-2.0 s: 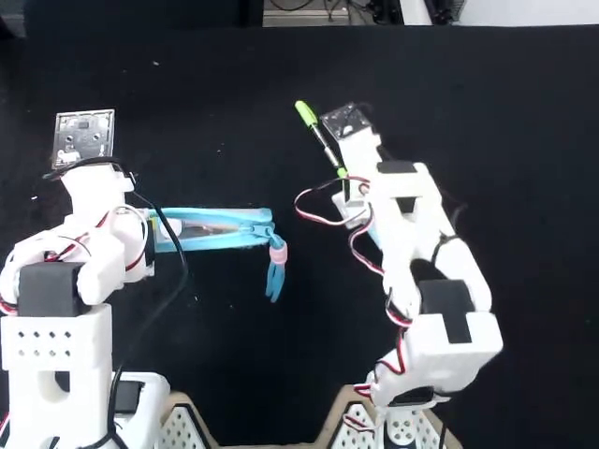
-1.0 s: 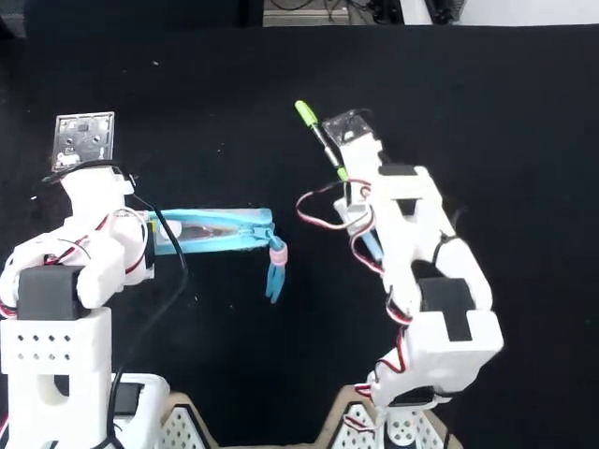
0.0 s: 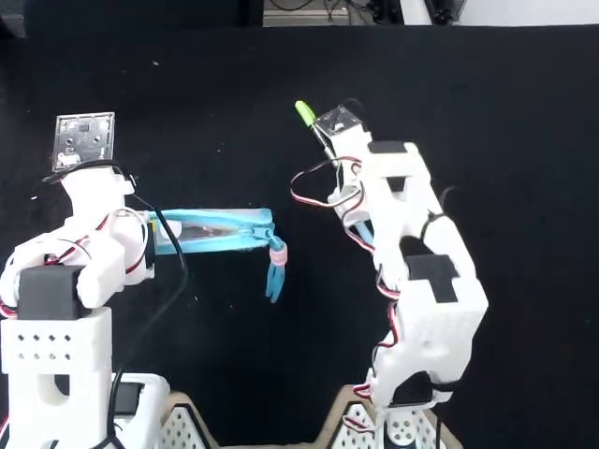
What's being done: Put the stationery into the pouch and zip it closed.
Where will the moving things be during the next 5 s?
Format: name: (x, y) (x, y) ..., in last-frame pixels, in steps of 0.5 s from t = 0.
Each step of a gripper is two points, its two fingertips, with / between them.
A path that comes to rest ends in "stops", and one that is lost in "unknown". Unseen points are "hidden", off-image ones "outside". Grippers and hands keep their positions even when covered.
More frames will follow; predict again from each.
light blue pen: (368, 236) (368, 236) (368, 238) (372, 237) (349, 223) (332, 227) (296, 236) (265, 223) (237, 213) (217, 226) (209, 230)
right gripper: (348, 219)/(372, 207) (351, 219)/(364, 211) (352, 221)/(364, 214) (353, 203)/(366, 196) (328, 189)/(344, 182) (317, 198)/(334, 188) (295, 223)/(312, 208) (271, 210)/(287, 191) (235, 189)/(250, 172) (203, 222)/(221, 193) (239, 239)/(260, 200)

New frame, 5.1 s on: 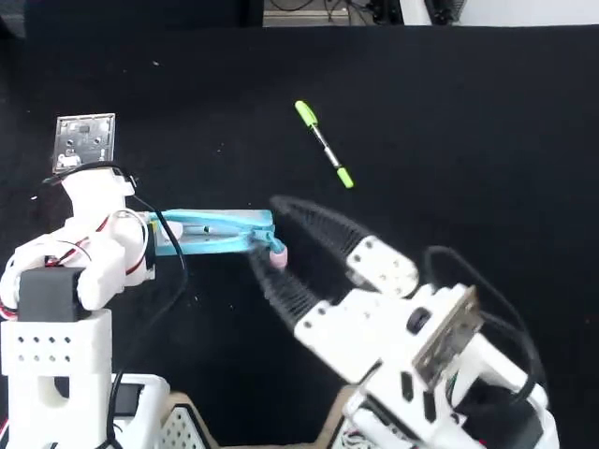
green capped pen: (324, 144) (324, 144) (324, 144) (324, 144) (337, 158) (350, 173) (360, 196) (367, 224) (372, 238) (376, 240) (379, 240)
right gripper: (250, 241)/(271, 200) (350, 159)/(389, 150) (332, 168)/(369, 157) (333, 180)/(366, 168) (346, 189)/(371, 180) (359, 199)/(375, 191) (363, 212)/(378, 203) (362, 228)/(379, 216) (354, 224)/(373, 212) (347, 213)/(365, 202) (350, 209)/(363, 201)

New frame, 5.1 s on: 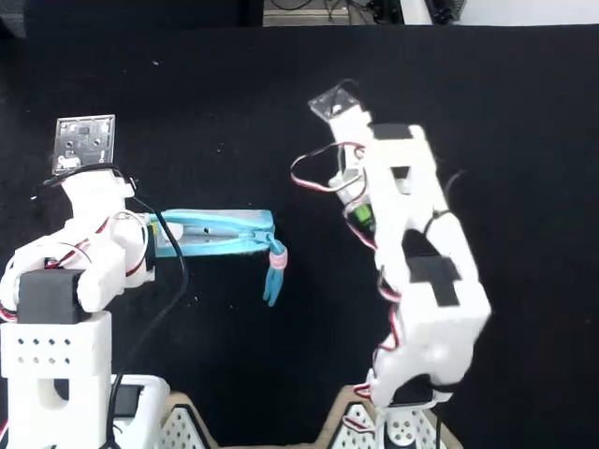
green capped pen: (380, 240) (399, 227) (368, 246) (320, 250) (276, 229) (232, 208) (212, 221) (202, 231) (207, 234) stops
right gripper: (350, 208)/(363, 200) (368, 192)/(382, 184) (331, 214)/(345, 199) (282, 227)/(297, 207) (244, 215)/(261, 194) (207, 203)/(225, 181) (190, 221)/(205, 200) (197, 244)/(222, 203) (252, 245)/(289, 193) (297, 226)/(328, 197) (294, 244)/(337, 207)

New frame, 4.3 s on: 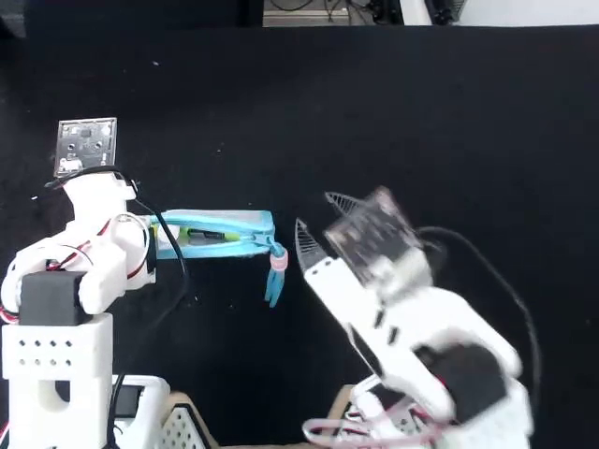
right gripper: (298, 219)/(325, 193) (295, 237)/(333, 203) (293, 255)/(342, 214) (282, 277)/(333, 229) (247, 278)/(293, 227) (250, 282)/(284, 263) (259, 266)/(290, 235) (260, 258)/(282, 230) (264, 256)/(278, 243) (272, 253)/(280, 236) (273, 250)/(282, 230)

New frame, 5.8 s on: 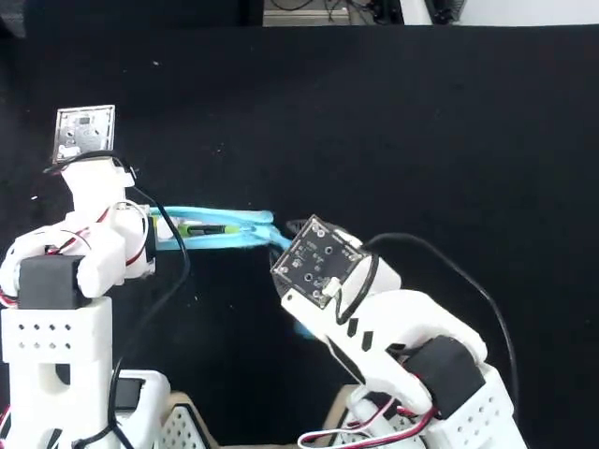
blue mesh zipper pouch: (211, 229) (211, 229) (211, 230) (210, 229) (210, 229) (210, 228) (209, 230) (208, 231) (209, 229) (219, 227) (227, 229)
left gripper: (153, 231)/(153, 222) (153, 232)/(153, 223) (153, 233)/(153, 224) (153, 233)/(153, 224) (153, 233)/(153, 224) (153, 233)/(153, 224) (151, 233)/(151, 224) (149, 234)/(149, 224) (152, 233)/(152, 224) (163, 231)/(163, 221) (172, 232)/(172, 223)
right gripper: (271, 245)/(285, 224) (269, 250)/(289, 218) (274, 262)/(300, 226) (273, 253)/(296, 223) (272, 244)/(291, 219) (271, 235)/(286, 215) (269, 237)/(281, 219) (267, 239)/(275, 224) (276, 229)/(284, 217) (278, 214)/(286, 201) (245, 220)/(252, 209)

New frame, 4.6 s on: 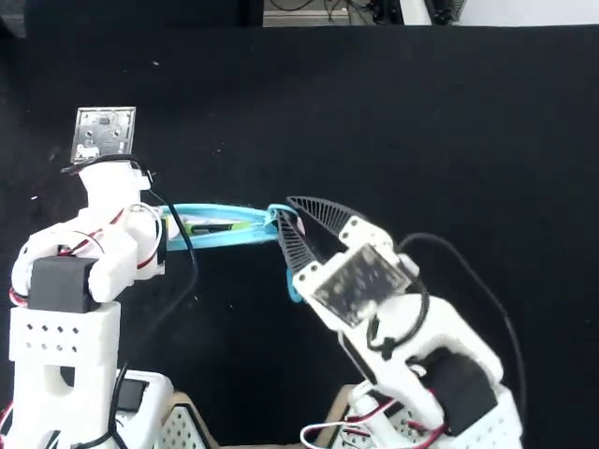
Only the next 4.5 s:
green capped pen: (217, 227) (217, 229) hidden hidden hidden hidden hidden hidden (236, 236) (232, 215)
blue mesh zipper pouch: (221, 226) (228, 229) (230, 236) (231, 242) (234, 246) (235, 247) (233, 244) (231, 239) (228, 234) (231, 212)
left gripper: (166, 230)/(166, 221) (174, 233)/(174, 224) (176, 243)/(176, 234) (177, 253)/(178, 244) (179, 258)/(180, 248) (180, 258)/(181, 249) (179, 257)/(180, 248) (179, 256)/(180, 247) (178, 255)/(179, 245) (176, 221)/(176, 212)
right gripper: (278, 210)/(286, 197) (237, 223)/(243, 212) (225, 222)/(231, 212) (213, 221)/(218, 211) (256, 252)/(273, 217) (284, 300)/(314, 246) (274, 310)/(307, 256) (261, 295)/(293, 247) (249, 281)/(279, 238) (271, 237)/(308, 202)

